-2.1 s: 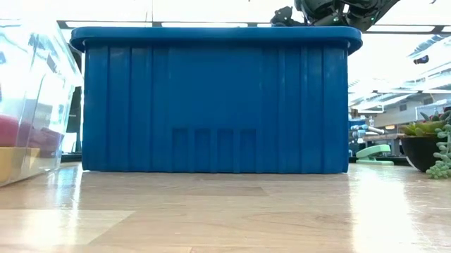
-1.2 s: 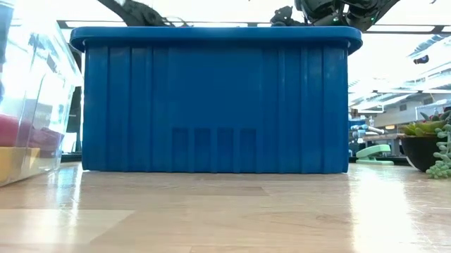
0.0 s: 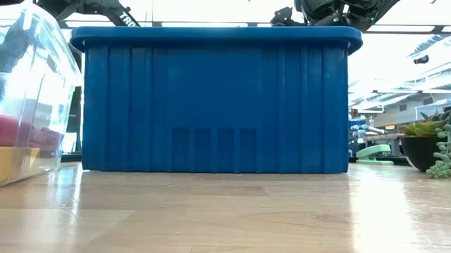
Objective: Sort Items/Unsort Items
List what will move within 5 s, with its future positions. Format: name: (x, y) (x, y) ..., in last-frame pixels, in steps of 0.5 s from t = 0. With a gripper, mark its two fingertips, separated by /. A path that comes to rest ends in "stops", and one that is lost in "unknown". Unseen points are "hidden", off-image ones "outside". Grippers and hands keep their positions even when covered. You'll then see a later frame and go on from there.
purple block: hidden hidden hidden hidden hidden (23, 98) (27, 115) stops
left gripper: outside outside outside (166, 46)/(179, 44) outside (28, 28)/(52, 25) outside outside (171, 51)/(201, 44) outside outside

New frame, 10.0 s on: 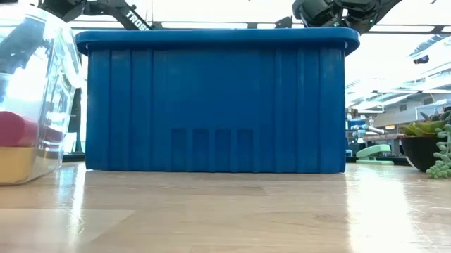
red block: hidden hidden hidden (173, 1) (118, 1) (40, 92) (23, 135) (23, 140) stops
left gripper: outside outside outside outside outside (37, 21)/(63, 18) outside outside (197, 44)/(222, 34) outside outside

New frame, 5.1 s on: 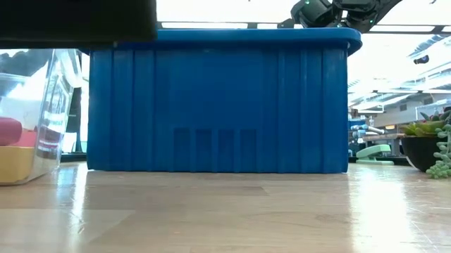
left gripper: outside outside outside outside outside outside outside outside (194, 46)/(208, 44) (136, 35)/(153, 34) (39, 17)/(62, 17)

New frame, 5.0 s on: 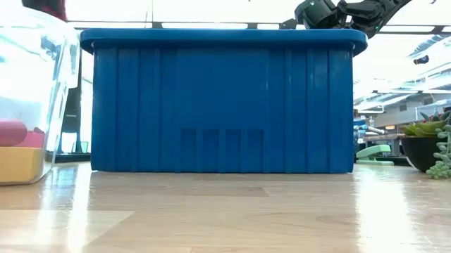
red block: (52, 14) (26, 122) (30, 125) (30, 125) (30, 125) (32, 126) (36, 126) (36, 126) hidden hidden (30, 126)
left gripper: (39, 17)/(62, 17) (28, 28)/(73, 14) outside outside outside outside outside outside outside outside outside

